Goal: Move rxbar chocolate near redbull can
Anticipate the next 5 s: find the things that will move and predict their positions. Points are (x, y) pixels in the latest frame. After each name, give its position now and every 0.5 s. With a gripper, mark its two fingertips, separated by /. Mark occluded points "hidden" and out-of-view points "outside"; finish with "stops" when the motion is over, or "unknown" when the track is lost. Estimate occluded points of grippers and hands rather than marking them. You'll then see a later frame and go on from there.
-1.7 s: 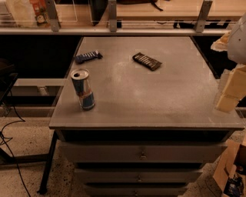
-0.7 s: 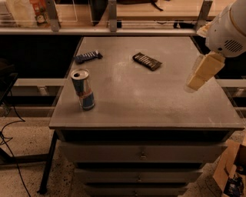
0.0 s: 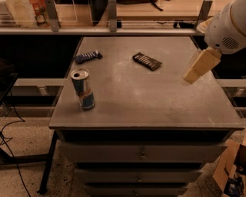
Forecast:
black chocolate RXBAR: (147, 62) (147, 62) (147, 62) (147, 62) (147, 62) (147, 62) (147, 62) (147, 62) (141, 62) stops
robot gripper: (184, 83)/(197, 28) (172, 64)/(191, 18) (162, 59)/(184, 19) (154, 60)/(176, 27) (146, 62)/(169, 34) (143, 72)/(164, 47) (141, 75)/(160, 52) (140, 75)/(156, 55) (141, 73)/(147, 62) (141, 71)/(143, 66) (142, 69)/(143, 67)

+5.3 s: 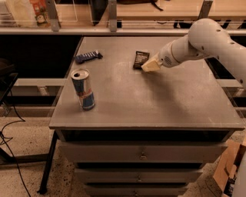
robot gripper: (143, 68)/(143, 66) (148, 63)/(149, 61) (152, 54)/(152, 52) (154, 47)/(154, 44) (152, 43)/(152, 41) (148, 48)/(152, 39) (141, 60)/(155, 33) (138, 66)/(158, 36) (136, 67)/(157, 41) (136, 68)/(155, 44) (135, 67)/(152, 47)

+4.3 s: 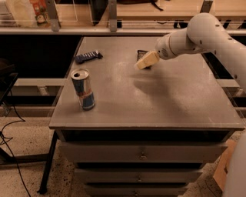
black chocolate RXBAR: (144, 59) (144, 59) (144, 59) (144, 59) (144, 59) (143, 60) (142, 60) (142, 60) (143, 60) (146, 55) (147, 52)
robot gripper: (136, 68)/(156, 43) (136, 67)/(153, 46) (135, 67)/(151, 48) (135, 67)/(149, 50) (135, 67)/(149, 50) (135, 66)/(148, 51) (135, 66)/(144, 54) (136, 64)/(142, 56) (138, 63)/(142, 57) (143, 56)/(144, 52) (145, 50)/(145, 48)

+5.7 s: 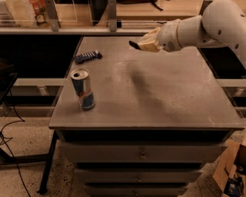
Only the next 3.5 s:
black chocolate RXBAR: (138, 46) (125, 46) (115, 47) (111, 51) (107, 54) (104, 57) (102, 58) (106, 72)
robot gripper: (137, 46)/(138, 42) (126, 46)/(127, 41) (117, 47)/(118, 42) (114, 51)/(114, 46) (110, 55)/(110, 49) (107, 58)/(106, 52) (105, 59)/(104, 53) (106, 69)/(99, 51)

